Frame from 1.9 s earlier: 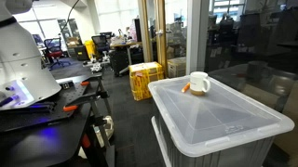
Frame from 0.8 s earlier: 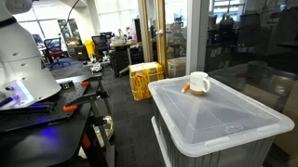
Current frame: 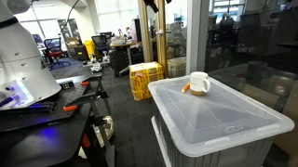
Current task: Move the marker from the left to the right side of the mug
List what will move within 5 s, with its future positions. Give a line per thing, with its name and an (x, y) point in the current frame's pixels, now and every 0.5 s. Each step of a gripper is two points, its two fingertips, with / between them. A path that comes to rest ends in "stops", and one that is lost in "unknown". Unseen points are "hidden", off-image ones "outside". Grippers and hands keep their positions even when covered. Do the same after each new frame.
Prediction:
gripper: (170, 2)/(158, 11) (174, 16)/(160, 23) (181, 24)/(166, 30) (180, 34)/(167, 39) (177, 45)/(164, 48) (176, 53)/(163, 55) (178, 59)/(165, 61) (182, 63)/(169, 64) (182, 65)/(170, 67) (183, 68)/(170, 69) (184, 73)/(171, 74)

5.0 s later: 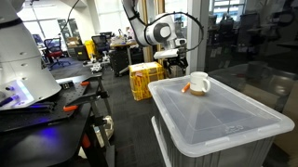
orange marker: (186, 87) (186, 87) (186, 87) (186, 87) (186, 87) (186, 87) (186, 87) (184, 87) (183, 85) (184, 76) (186, 67)
gripper: (184, 73)/(171, 74) (187, 76)/(174, 76) (187, 78)/(174, 78) (189, 80)/(176, 80) (192, 81)/(179, 80) (192, 83)/(180, 82) (190, 85)/(180, 84) (188, 85)/(185, 84) (187, 83)/(185, 83) (188, 74)/(185, 74) (191, 64)/(188, 64)

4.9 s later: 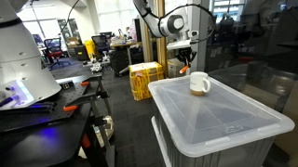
orange marker: (185, 69) (191, 62) (194, 66) (198, 71) (201, 76) (208, 88) (217, 97) (221, 105) (223, 114) stops
gripper: (189, 67)/(187, 67) (197, 59)/(194, 59) (205, 58)/(202, 58) (210, 64)/(207, 64) (214, 73)/(212, 72) (221, 86)/(219, 84) (232, 97)/(230, 94) (234, 105)/(232, 102) (234, 104)/(228, 93) (224, 85)/(217, 75) (218, 78)/(210, 69)

